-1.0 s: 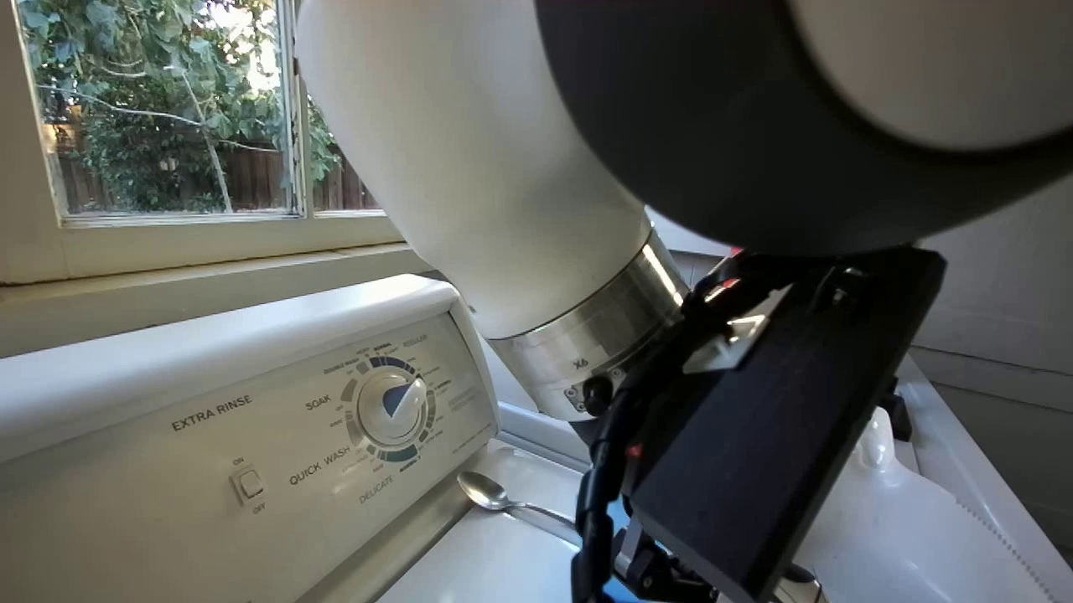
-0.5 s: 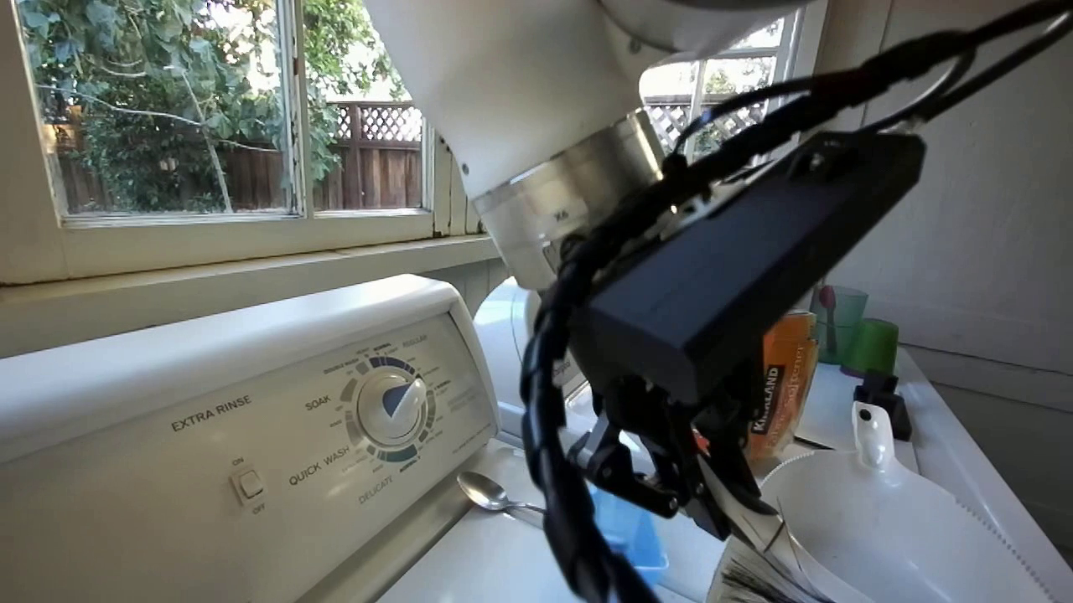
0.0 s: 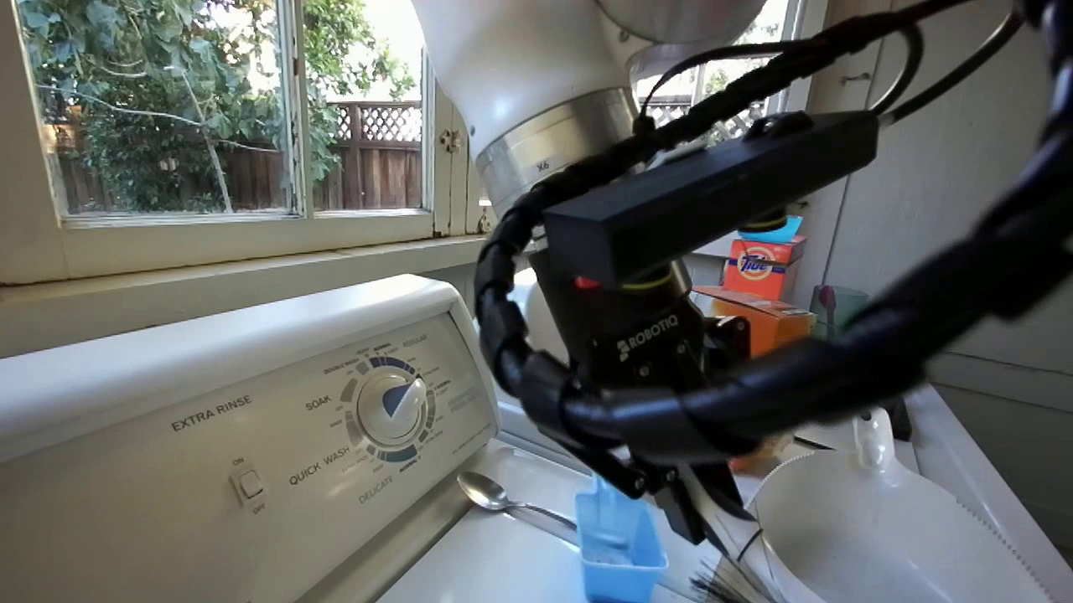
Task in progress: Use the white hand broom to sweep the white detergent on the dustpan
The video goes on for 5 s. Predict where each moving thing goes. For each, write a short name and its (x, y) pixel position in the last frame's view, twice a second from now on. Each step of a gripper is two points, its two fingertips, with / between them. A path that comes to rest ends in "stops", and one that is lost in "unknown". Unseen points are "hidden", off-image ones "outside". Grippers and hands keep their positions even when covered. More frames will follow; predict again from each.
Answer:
white hand broom with black bristles: (765, 588) (661, 601) (674, 601) (754, 590) (757, 564) (695, 547) (598, 532) (549, 562) (515, 601) (464, 601) (464, 601)
gripper: (723, 506)/(690, 532) (650, 575)/(608, 591) (664, 569)/(626, 585) (725, 515)/(694, 537) (725, 472)/(697, 495) (685, 440)/(654, 459) (598, 422)/(563, 431) (524, 520)/(484, 530) (526, 574)/(483, 588) (543, 471)/(428, 509) (591, 330)/(477, 367)

